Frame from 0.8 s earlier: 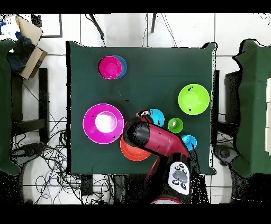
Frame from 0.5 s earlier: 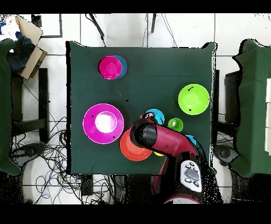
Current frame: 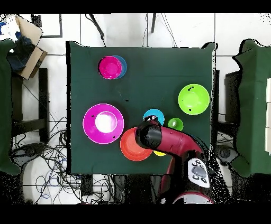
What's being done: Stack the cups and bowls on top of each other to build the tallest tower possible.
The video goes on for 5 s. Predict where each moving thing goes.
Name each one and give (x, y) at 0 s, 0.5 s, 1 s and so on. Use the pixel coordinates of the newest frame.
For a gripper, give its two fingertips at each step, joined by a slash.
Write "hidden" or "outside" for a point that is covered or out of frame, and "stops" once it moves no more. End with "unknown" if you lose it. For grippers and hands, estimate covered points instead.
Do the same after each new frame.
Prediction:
orange bowl: (136, 144) (136, 144) (136, 144) (136, 147) (136, 149) (136, 150) (135, 150) (135, 146) (137, 134) (139, 123) (137, 116)
gripper: (154, 119)/(157, 127) (147, 118)/(151, 125) (142, 120)/(146, 127) (138, 127)/(142, 134) (135, 132)/(139, 138) (136, 134)/(138, 137) (134, 133)/(136, 136) (132, 131)/(133, 131) (133, 119)/(133, 119) (133, 108)/(133, 108) (131, 101)/(131, 101)

